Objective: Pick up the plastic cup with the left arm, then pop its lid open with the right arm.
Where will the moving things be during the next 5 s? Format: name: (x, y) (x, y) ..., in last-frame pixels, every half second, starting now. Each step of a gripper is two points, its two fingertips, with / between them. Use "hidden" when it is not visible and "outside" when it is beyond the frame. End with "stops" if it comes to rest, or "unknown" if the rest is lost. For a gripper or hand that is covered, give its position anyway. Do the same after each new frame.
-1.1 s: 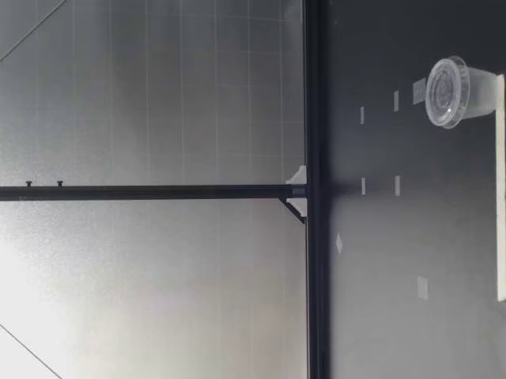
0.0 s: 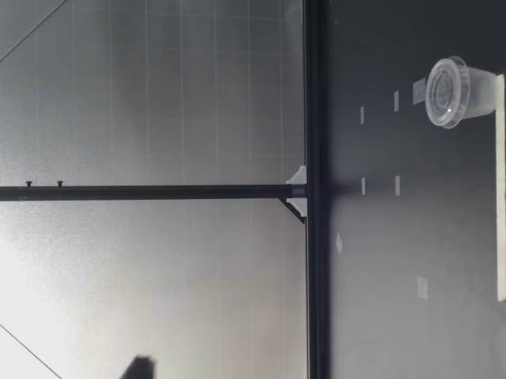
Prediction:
clear plastic cup: (465, 92) (465, 92) (465, 92) (465, 92) (465, 92) (465, 92) (465, 92) (464, 95) (462, 104) (463, 104) (327, 129)
clear plastic lid: (447, 92) (447, 92) (447, 92) (447, 92) (447, 92) (447, 92) (447, 92) (449, 92) (459, 89) (459, 89) (319, 116)
left gripper: (149, 358)/(140, 356) (241, 304)/(229, 299) (340, 251)/(324, 244) (414, 201)/(389, 201) (448, 168)/(417, 172) (475, 136)/(439, 146) (477, 118)/(441, 130) (485, 109)/(449, 123) (485, 105)/(447, 118) (486, 104)/(448, 118) (349, 130)/(324, 141)
right gripper: outside outside (342, 16)/(334, 21) (412, 56)/(400, 58) (424, 61)/(413, 64) (433, 66)/(422, 68) (432, 67)/(422, 69) (441, 69)/(431, 72) (451, 66)/(441, 69) (451, 66)/(441, 69) (310, 38)/(332, 44)

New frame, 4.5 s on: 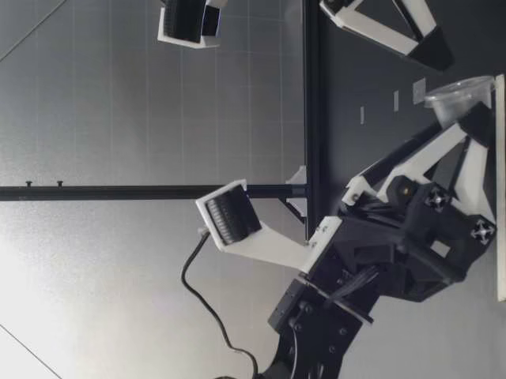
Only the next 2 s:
clear plastic cup: (463, 104) (327, 129) (192, 154) (134, 177) (146, 166)
clear plastic lid: (459, 89) (319, 116) (179, 144) (115, 171) (124, 259)
left gripper: (486, 104)/(448, 118) (349, 130)/(324, 141) (212, 156)/(201, 163) (149, 173)/(150, 181) (163, 158)/(164, 168)
right gripper: (451, 66)/(441, 69) (310, 38)/(332, 44) (169, 9)/(224, 19) (111, 114)/(186, 137) (24, 100)/(31, 105)

